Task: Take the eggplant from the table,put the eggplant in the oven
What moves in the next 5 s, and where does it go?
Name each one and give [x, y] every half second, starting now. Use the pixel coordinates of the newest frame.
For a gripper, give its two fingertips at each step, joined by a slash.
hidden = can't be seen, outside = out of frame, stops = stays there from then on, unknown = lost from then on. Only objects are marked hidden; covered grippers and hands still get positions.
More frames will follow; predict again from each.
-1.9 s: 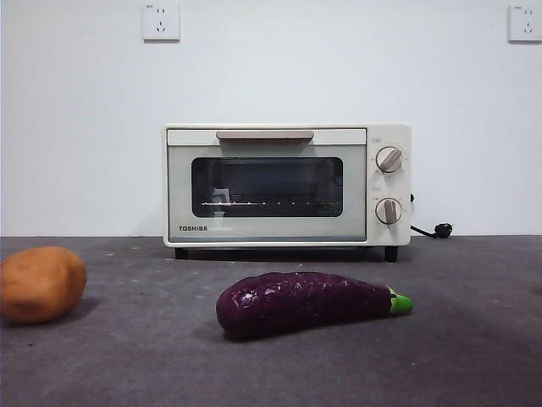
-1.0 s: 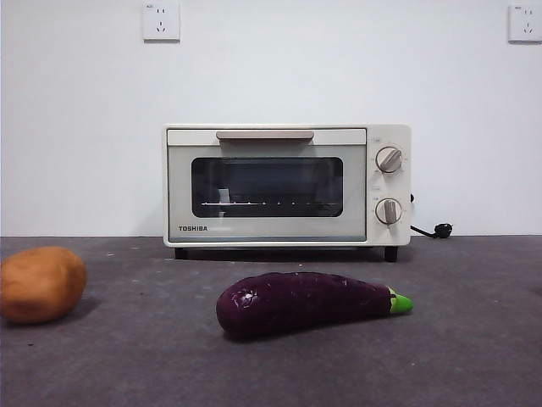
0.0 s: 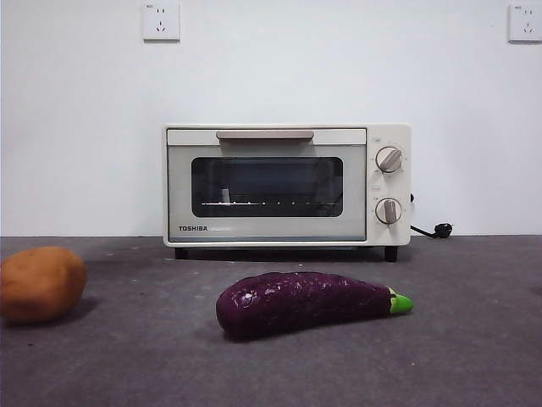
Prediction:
left gripper: outside outside outside outside outside outside [218, 53]/[217, 52] [236, 100]/[234, 98] [247, 124]/[245, 123] [250, 129]/[248, 127] [262, 132]/[261, 131]

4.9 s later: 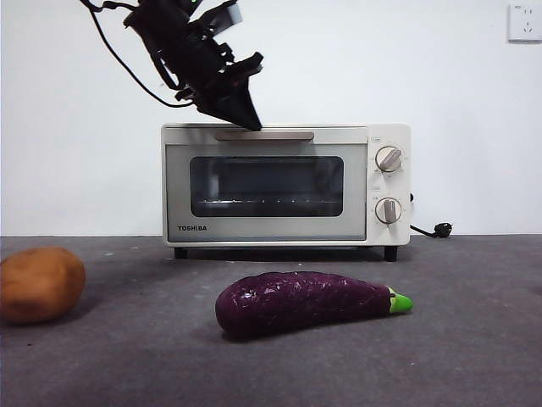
oven door: [267, 185] [266, 186] [265, 193] [265, 231] [264, 250] stops
left gripper: [260, 131]/[258, 129] [280, 144]/[277, 142] [293, 159]/[290, 158] [298, 164]/[295, 163] [300, 138]/[298, 136] [269, 53]/[266, 51] outside outside outside outside outside
right gripper: outside outside outside outside outside outside outside [326, 0]/[373, 14] [327, 67]/[380, 97] [311, 199]/[355, 201] [342, 273]/[372, 251]

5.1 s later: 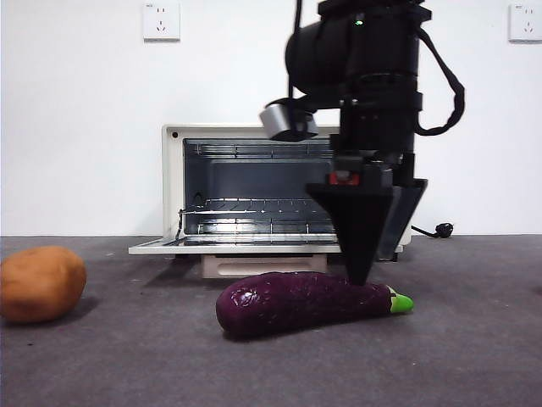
purple eggplant: [303, 304] [302, 304] [295, 302] [287, 293] [267, 216] [277, 167] [295, 182] [289, 166] [290, 184] [304, 209] [293, 218]
right gripper: [357, 285]/[384, 259] [355, 289]/[384, 269] [363, 301]/[379, 290] [371, 317]/[386, 305] [340, 253]/[360, 245] [326, 200]/[348, 193] [334, 209]/[352, 201] [323, 194]/[341, 186] [307, 187]/[335, 181] [301, 188]/[334, 182] [286, 85]/[321, 85]

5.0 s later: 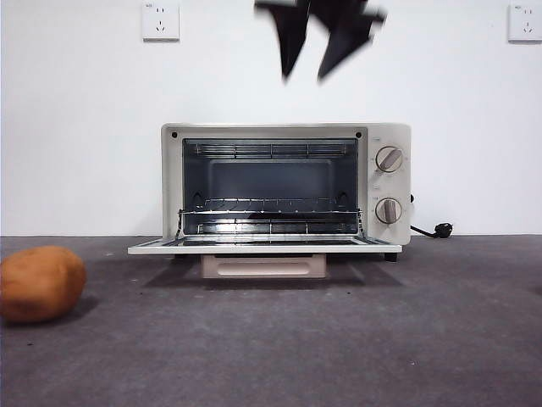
left gripper: outside outside outside outside outside [85, 39]/[83, 37] [97, 148]/[95, 147] [110, 229]/[107, 228] [120, 249]/[118, 248] [131, 276]/[129, 274] [144, 263]/[142, 261]

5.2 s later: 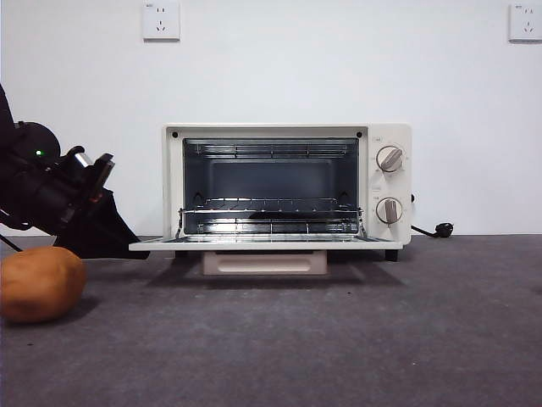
oven door: [266, 248] [267, 217] [267, 193] [267, 185] stops
left gripper: [149, 256]/[147, 254] [161, 229]/[159, 226] [171, 199]/[170, 196] [176, 178]/[174, 175] [178, 157]/[176, 155] [171, 99]/[169, 96] [160, 25]/[158, 23] outside outside outside outside

